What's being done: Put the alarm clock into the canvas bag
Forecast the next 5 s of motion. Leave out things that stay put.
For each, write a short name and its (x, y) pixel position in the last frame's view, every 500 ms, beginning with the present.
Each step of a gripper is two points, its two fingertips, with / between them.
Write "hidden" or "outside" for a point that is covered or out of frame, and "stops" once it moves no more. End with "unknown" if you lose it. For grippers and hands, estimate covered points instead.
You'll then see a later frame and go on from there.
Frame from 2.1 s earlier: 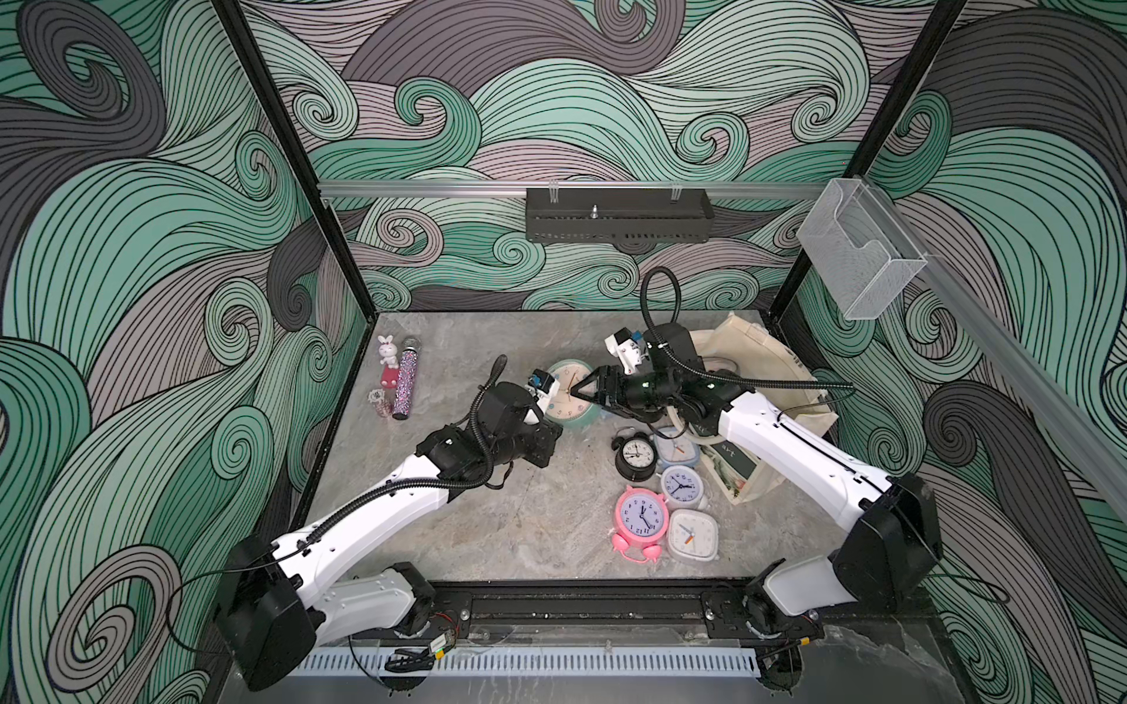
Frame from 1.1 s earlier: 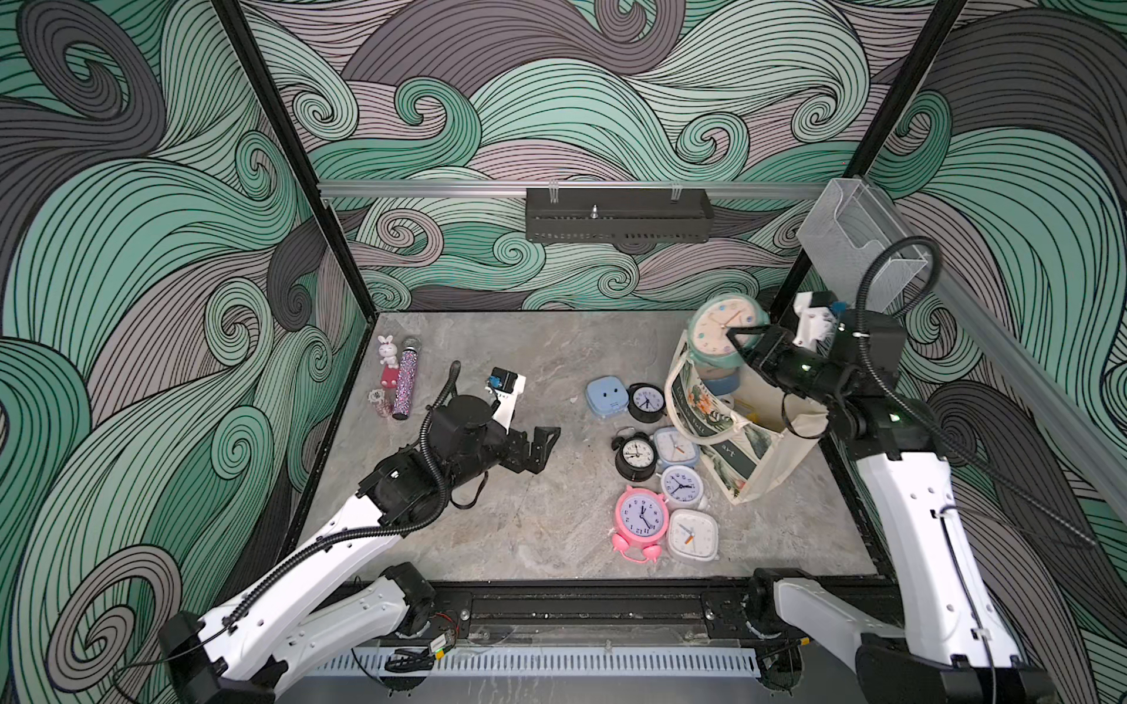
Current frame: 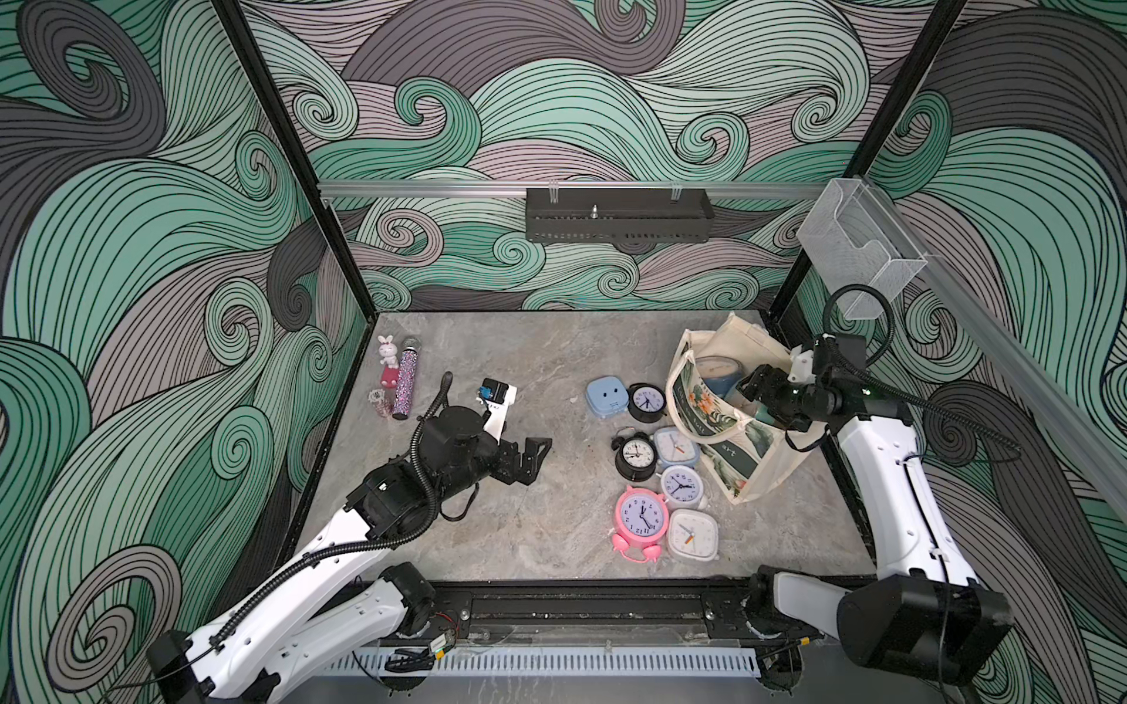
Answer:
mint green round clock: (759, 414) (759, 419) (759, 419) (759, 419) (745, 425) (724, 428) (667, 409) (578, 416) (542, 436) (527, 442) (527, 442)
canvas bag: (747, 408) (747, 408) (747, 408) (747, 408) (740, 408) (735, 397) (681, 367) (591, 389) (552, 410) (534, 419) (534, 419)
blue round clock: (717, 373) (717, 373) (717, 373) (717, 373) (713, 374) (717, 362) (666, 332) (571, 351) (537, 376) (519, 385) (519, 385)
white rounded clock: hidden hidden hidden hidden hidden (714, 390) (662, 363) (568, 380) (535, 403) (519, 412) (519, 412)
yellow clock: hidden hidden hidden hidden hidden (739, 408) (684, 383) (588, 399) (557, 419) (542, 428) (542, 428)
robot's left gripper: (507, 426)/(550, 442) (513, 414)/(557, 430) (569, 388)/(610, 399) (629, 377)/(666, 381) (669, 380)/(707, 386) (696, 387)/(698, 388) (652, 338)/(654, 338) (502, 358)/(503, 358) (489, 390)/(491, 390) (462, 382)/(501, 371) (462, 366)/(506, 353)
robot's right gripper: (740, 386)/(769, 408) (758, 366)/(801, 393) (783, 352)/(835, 374) (783, 363)/(787, 365) (766, 368)/(767, 369) (765, 356)/(766, 356) (748, 320)/(749, 320) (612, 352)/(613, 352) (589, 378)/(590, 378) (576, 363)/(615, 365) (662, 342)/(704, 351)

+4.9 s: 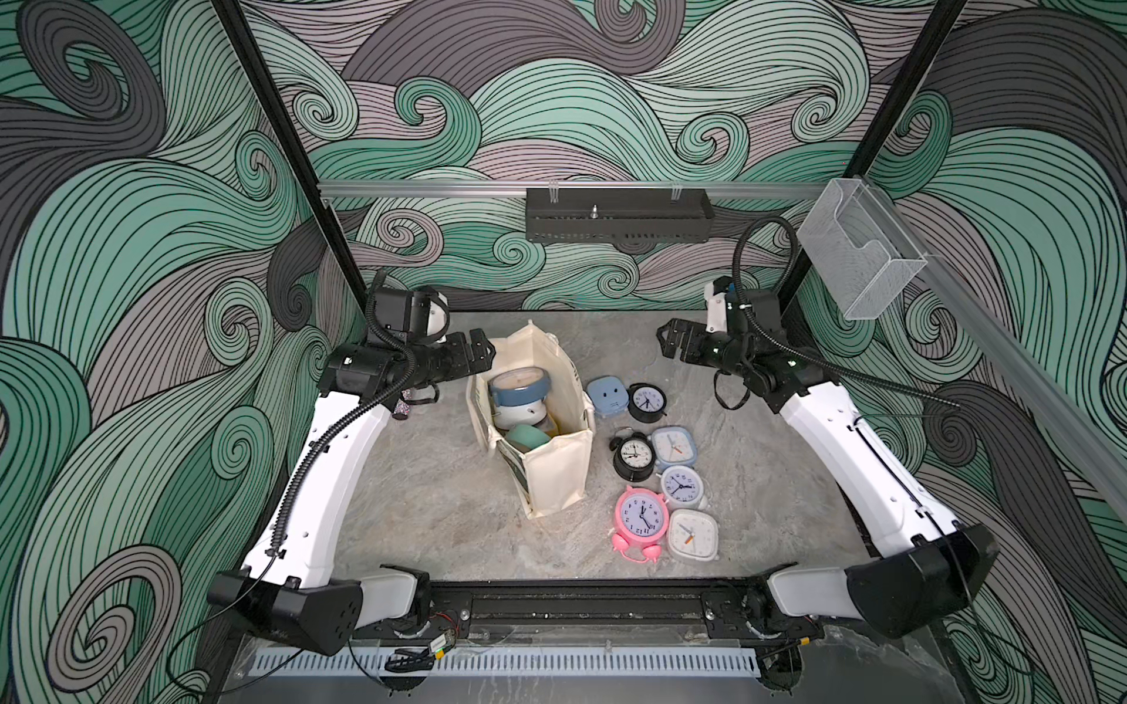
black round clock: (646, 403) (646, 403) (646, 403) (646, 402) (648, 390) (630, 363) (602, 353) (591, 364) (590, 364) (572, 364) (528, 364)
robot's left gripper: (449, 364)/(494, 350) (491, 400)/(534, 401) (489, 404)/(533, 406) (485, 403)/(530, 404) (470, 396)/(518, 392) (500, 364)/(540, 362) (542, 343)/(573, 341) (556, 348)/(570, 346) (561, 350)/(568, 348) (556, 352)/(558, 352) (499, 350)/(501, 350)
robot's right gripper: (657, 333)/(699, 342) (643, 383)/(683, 384) (630, 400)/(668, 396) (630, 405)/(664, 401) (632, 403)/(664, 399) (638, 348)/(673, 341) (593, 377)/(619, 349) (585, 387)/(607, 353) (583, 389)/(605, 355) (579, 389)/(606, 350) (602, 388)/(637, 359)

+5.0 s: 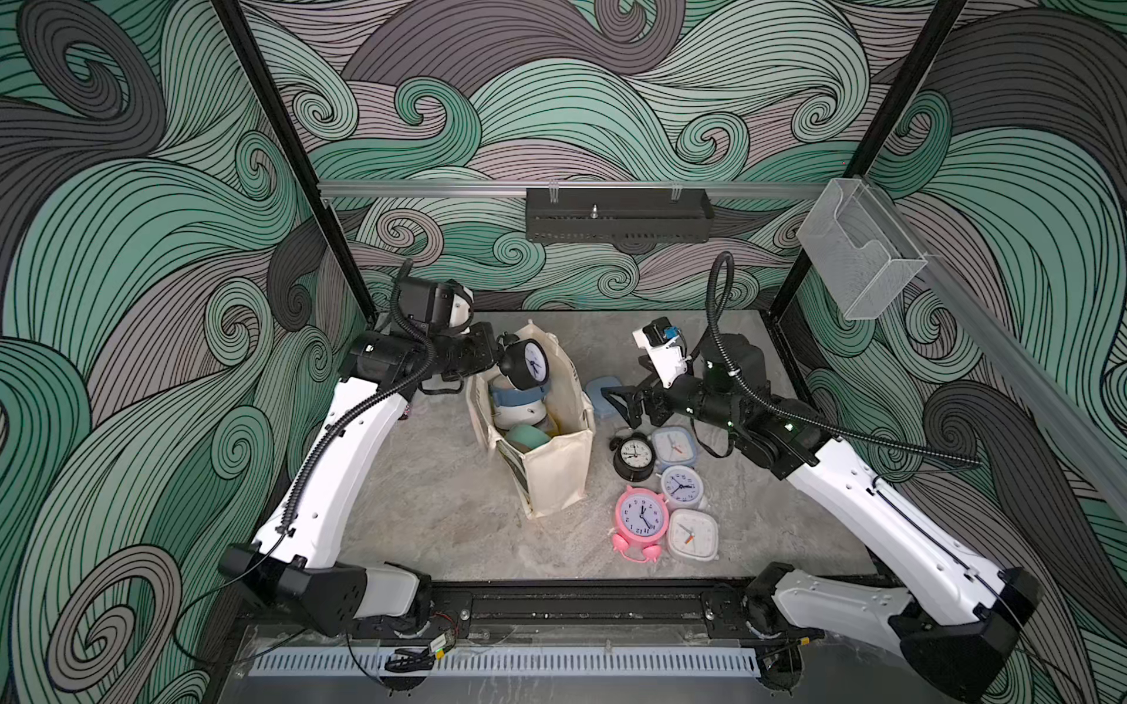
black round clock: (525, 364) (539, 377) (544, 401) stops
white twin-bell alarm clock: (681, 486) (681, 486) (681, 486) (681, 486) (681, 486) (681, 486) (680, 487) (659, 436) (635, 376) (612, 353) (608, 352)
robot's left gripper: (500, 352)/(502, 351) (513, 363)/(515, 363) (505, 377)/(526, 368) (492, 364)/(533, 349) (502, 357)/(545, 352) (503, 364)/(546, 359) (503, 365)/(547, 359) (515, 365)/(555, 359) (533, 351)/(569, 346) (558, 345)/(594, 350) (579, 355)/(608, 362)
robot's right gripper: (603, 390)/(639, 362) (640, 406)/(680, 397) (663, 418)/(707, 422) (680, 453)/(726, 466) (663, 472)/(707, 483) (660, 479)/(701, 487) (659, 481)/(699, 488) (661, 444)/(700, 449) (623, 380)/(656, 362) (592, 373)/(612, 329) (589, 379)/(607, 334)

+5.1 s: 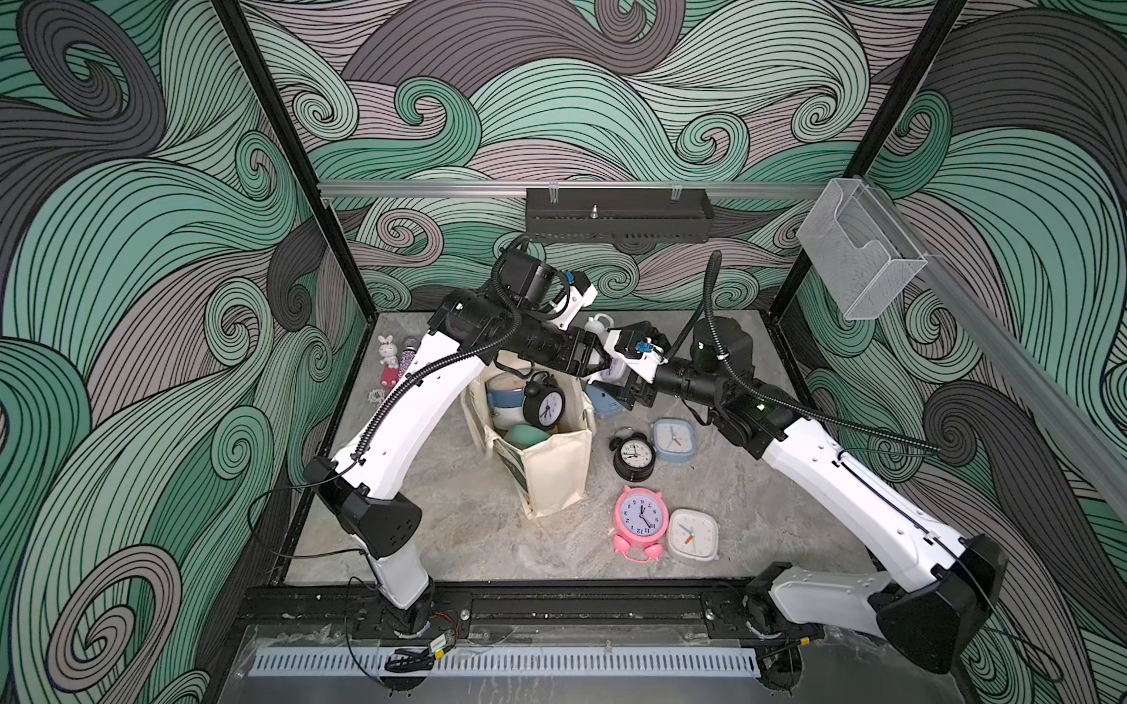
white twin-bell alarm clock: (608, 352) (590, 350) (536, 344) (511, 361) hidden hidden hidden hidden (519, 384) stops
robot's left gripper: (581, 356)/(608, 363) (586, 364)/(603, 367) (528, 349)/(549, 350) (503, 359)/(521, 368) (511, 361)/(524, 375) (507, 366)/(519, 380) (504, 376)/(518, 391) (499, 360)/(532, 394) (471, 345)/(520, 367) (489, 362)/(538, 379) (493, 363)/(541, 381)
robot's right gripper: (589, 379)/(607, 334) (589, 383)/(606, 339) (590, 387)/(615, 339) (620, 423)/(647, 383) (630, 435)/(657, 401) (634, 426)/(667, 402) (633, 426)/(666, 404) (649, 418)/(688, 406) (693, 454)/(740, 470) (692, 500)/(733, 533) (671, 503)/(703, 541)

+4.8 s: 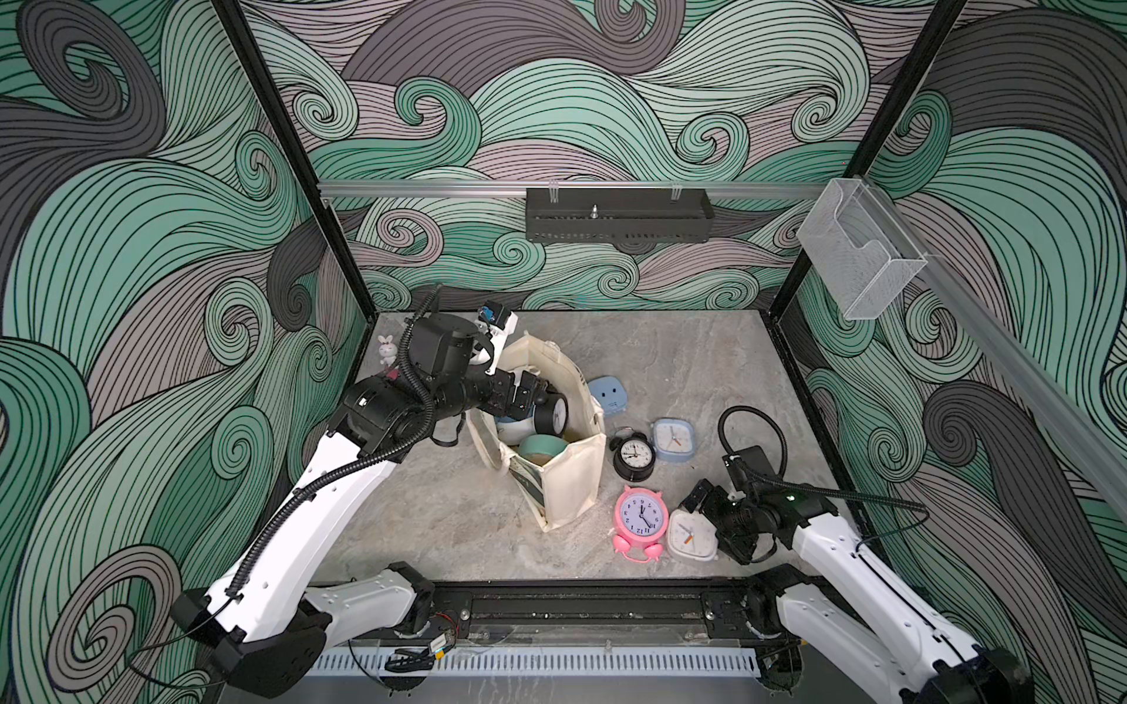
white square clock: (692, 535) (660, 517) (657, 523) (657, 523) (655, 523) (640, 507) (629, 498) (627, 496) (618, 491) stops
pink twin-bell alarm clock: (641, 521) (606, 528) (595, 533) stops
robot's left gripper: (493, 363)/(541, 382) (495, 361)/(543, 380) (503, 368)/(548, 387) (512, 383)/(554, 403) stops
robot's right gripper: (681, 507)/(716, 544) (655, 479)/(681, 515) (654, 463)/(683, 490) (658, 494)/(699, 514) (646, 501)/(678, 529) (639, 482)/(661, 508) (627, 471)/(649, 494) (631, 483)/(655, 501) (614, 472)/(633, 484) (615, 473)/(629, 482) (627, 471)/(637, 478)

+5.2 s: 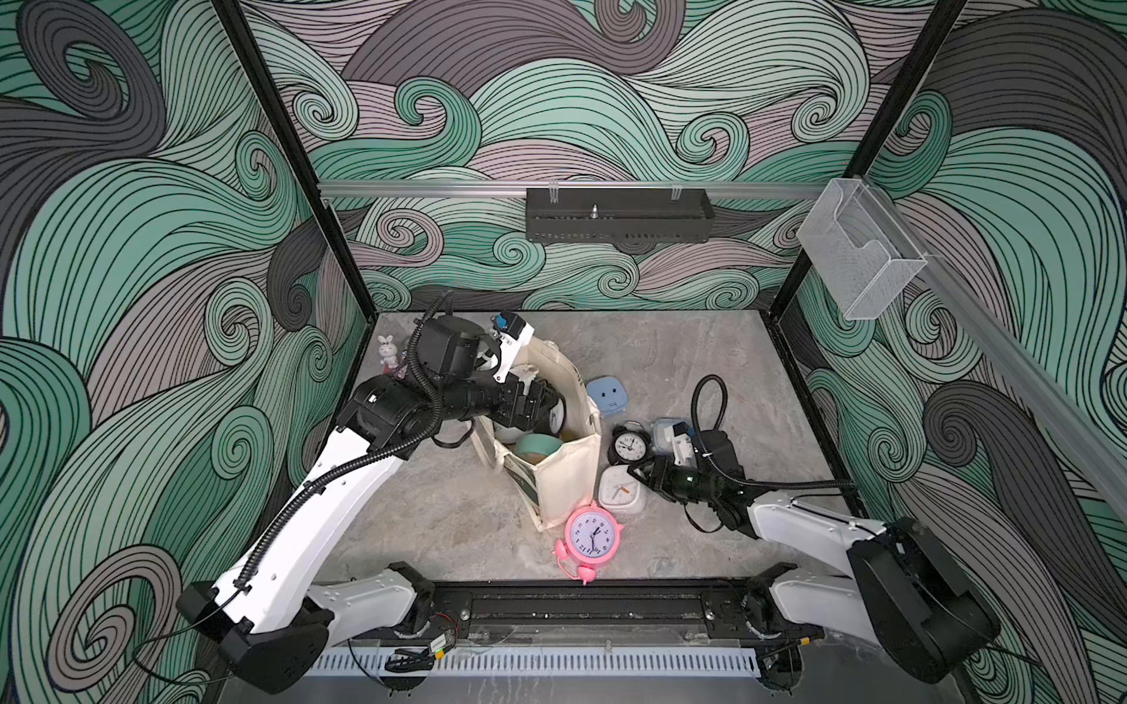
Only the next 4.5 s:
white square clock: (620, 491) (633, 412) (634, 368) (623, 356) (609, 349) (586, 352) (554, 374) (535, 405) (546, 422) (562, 424)
robot's left gripper: (519, 382)/(557, 399) (528, 381)/(569, 398) (573, 356)/(598, 358) (596, 347)/(611, 342) (602, 347)/(610, 342) (591, 346)/(600, 342) (520, 372)/(534, 367) (517, 403)/(533, 401) (526, 421)/(542, 421) (521, 410)/(556, 411)
robot's right gripper: (629, 470)/(639, 477) (660, 396)/(669, 401) (644, 338)/(649, 342) (642, 324)/(643, 329) (632, 326)/(632, 331) (624, 322)/(625, 332) (610, 345)/(624, 356) (580, 393)/(607, 392) (574, 402)/(600, 398) (581, 404)/(612, 398)

